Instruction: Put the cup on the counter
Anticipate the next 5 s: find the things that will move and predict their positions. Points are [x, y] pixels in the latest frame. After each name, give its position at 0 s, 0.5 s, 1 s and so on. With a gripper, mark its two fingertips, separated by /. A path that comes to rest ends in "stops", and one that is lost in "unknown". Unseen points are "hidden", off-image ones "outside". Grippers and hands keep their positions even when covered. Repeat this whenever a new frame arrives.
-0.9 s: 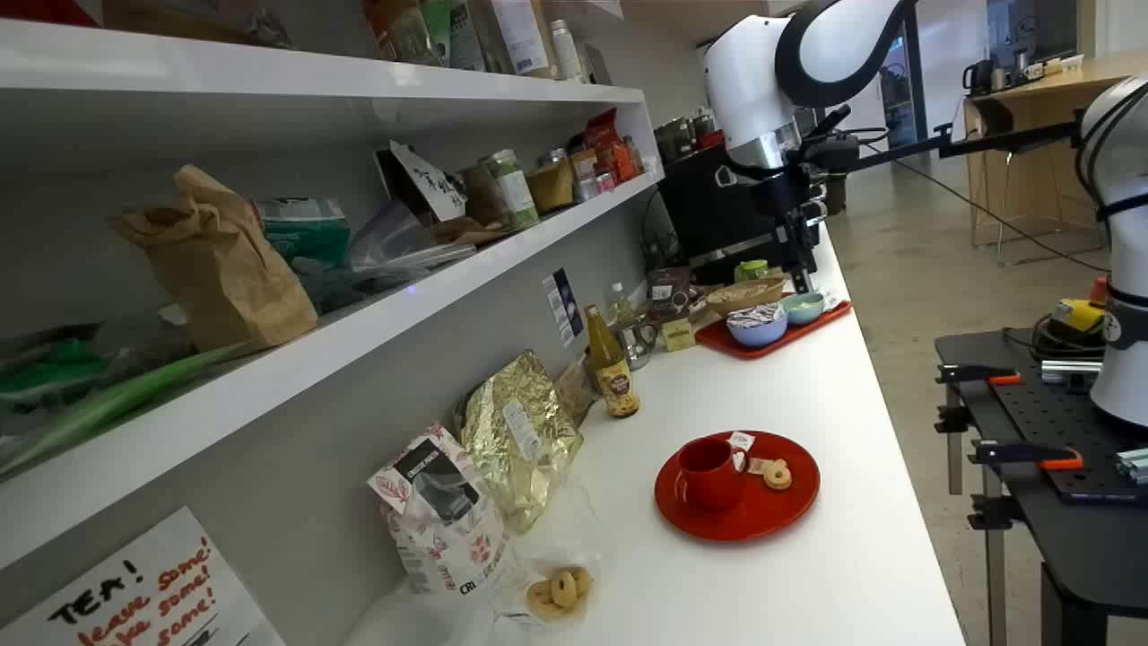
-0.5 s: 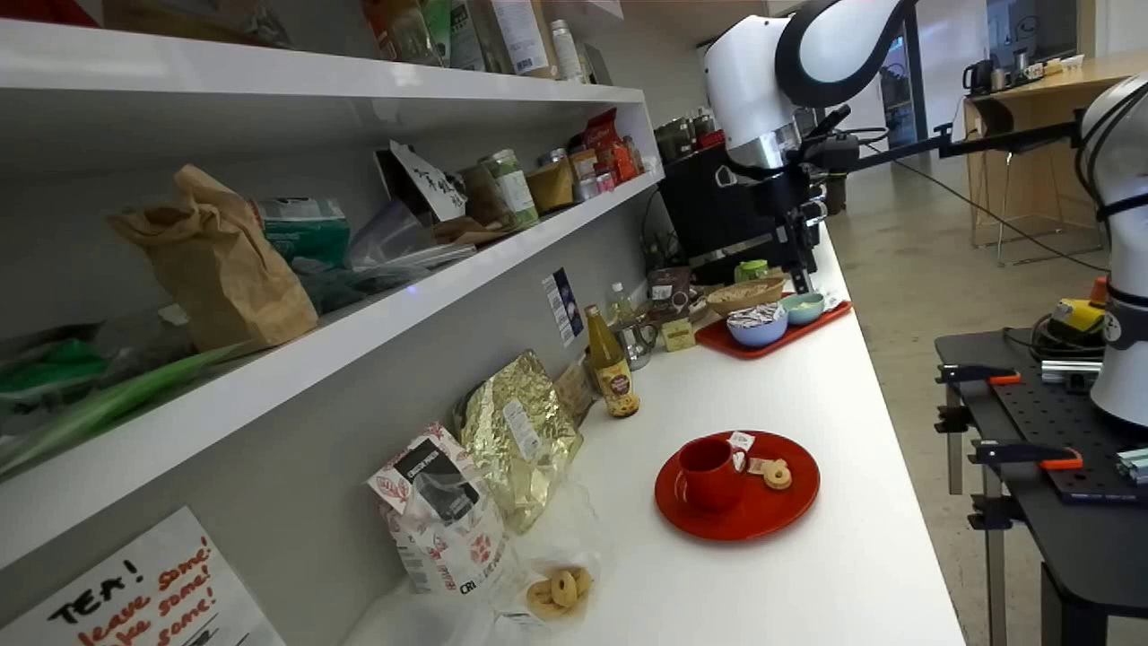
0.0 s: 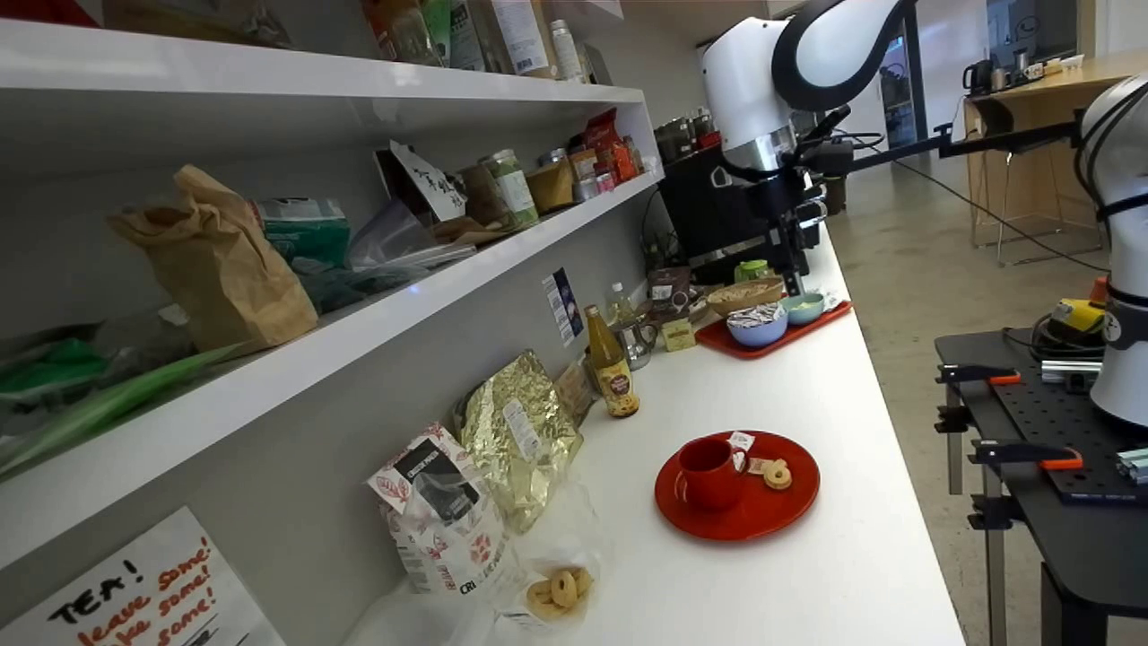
red cup: [709, 476] [709, 476] [709, 476] [709, 476] [709, 476] [709, 476] [708, 475] [708, 470] [710, 464] [699, 443] [712, 418]
gripper: [799, 276]/[794, 298] [748, 304]/[736, 324] [723, 354]/[708, 375] [696, 371]/[679, 392] [704, 403]/[688, 428] [711, 419]/[695, 445] [722, 441]/[712, 461] [723, 452]/[721, 456] [725, 450]/[724, 452] [711, 430]/[710, 432] [723, 403]/[722, 405]

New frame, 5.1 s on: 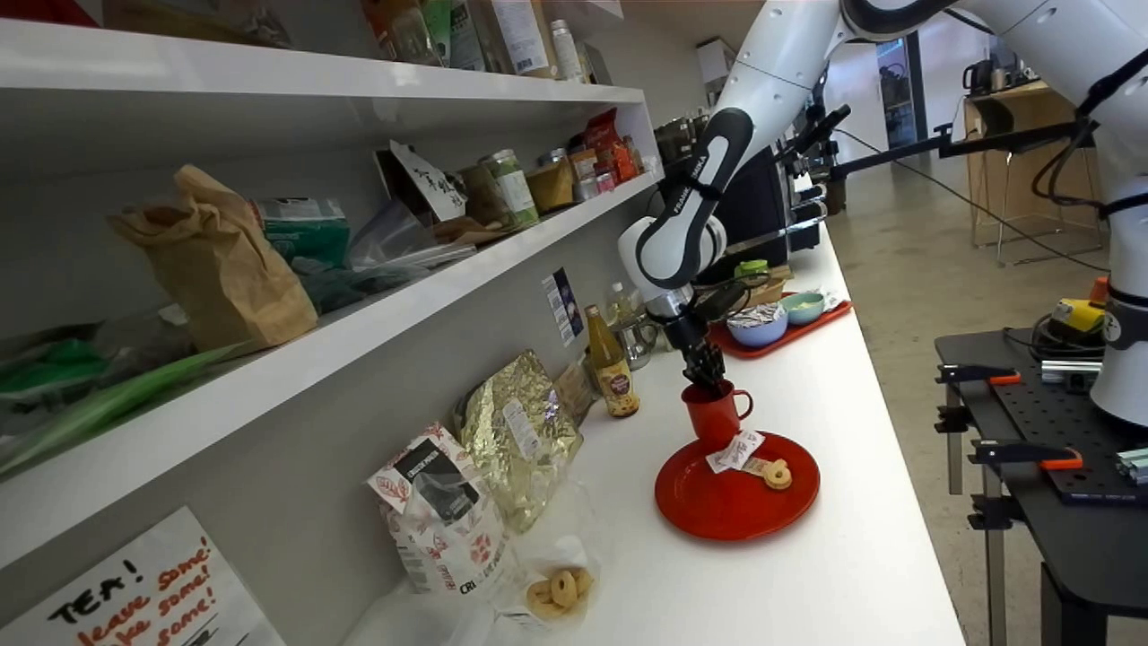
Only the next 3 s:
red cup: [714, 415] [741, 404] [754, 401] [759, 405] [767, 412] stops
gripper: [727, 401]/[726, 402] [758, 390]/[757, 392] [768, 390]/[767, 392] [775, 393]/[774, 394] [781, 399]/[779, 400] [790, 407]/[784, 414] [790, 399]/[777, 413]

